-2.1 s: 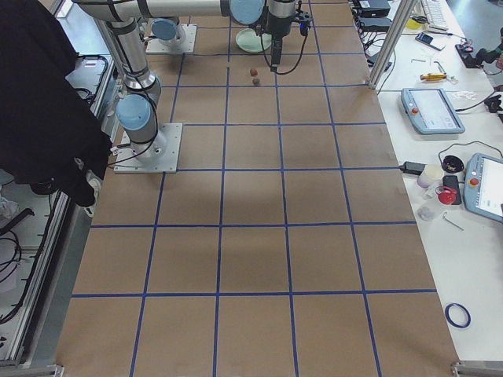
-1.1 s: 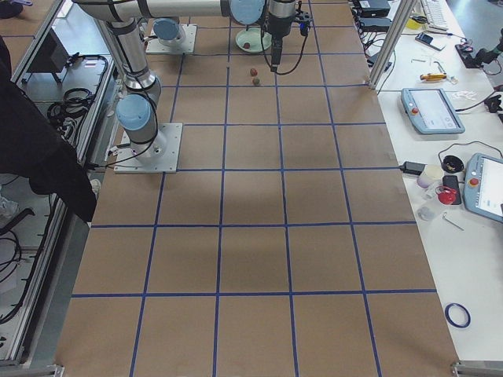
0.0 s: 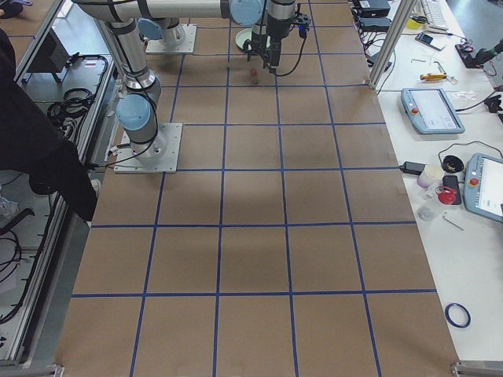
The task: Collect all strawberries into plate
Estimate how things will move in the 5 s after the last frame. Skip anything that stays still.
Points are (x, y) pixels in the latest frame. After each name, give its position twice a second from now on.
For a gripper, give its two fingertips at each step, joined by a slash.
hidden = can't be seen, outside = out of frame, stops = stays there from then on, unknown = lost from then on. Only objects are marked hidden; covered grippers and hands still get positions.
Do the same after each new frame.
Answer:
red strawberry: (253, 72) (253, 72) (253, 72) (254, 67) (256, 57) (255, 49) (251, 41) (250, 38) (250, 37) (250, 37) hidden
robot's left gripper: (250, 60)/(264, 67) (249, 65)/(261, 73) (245, 67)/(256, 76) (249, 71)/(253, 75) (254, 60)/(258, 64) (254, 43)/(259, 47) (250, 38)/(254, 42) (249, 36)/(258, 44) (256, 41)/(268, 50) (256, 57)/(267, 66) (251, 70)/(261, 79)

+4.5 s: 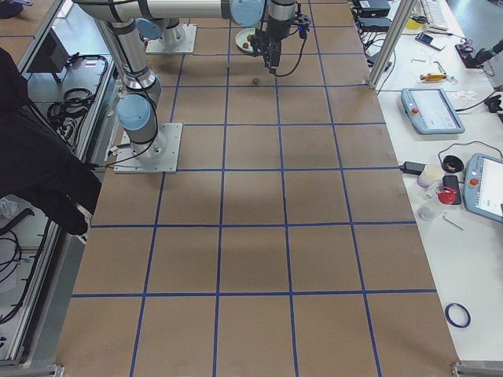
red strawberry: (255, 81) (255, 81) (255, 81) (256, 80) (258, 79) (259, 78) (261, 69) (262, 49) (253, 37) (249, 36) (246, 39)
robot's left gripper: (256, 57)/(267, 66) (251, 70)/(261, 79) (249, 76)/(258, 85) (252, 79)/(258, 85) (253, 79)/(259, 85) (255, 80)/(258, 84) (261, 70)/(264, 74) (261, 45)/(265, 49) (253, 33)/(255, 37) (248, 32)/(253, 39) (263, 8)/(270, 18)

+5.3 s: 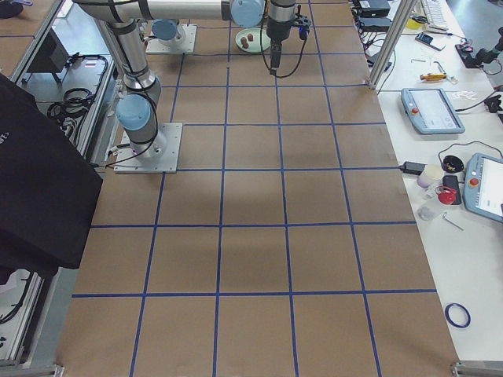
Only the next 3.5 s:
robot's right gripper: (273, 59)/(273, 74) (273, 59)/(273, 74) (273, 57)/(273, 73) (275, 54)/(274, 70) (284, 54)/(284, 70) (282, 55)/(283, 71) stops

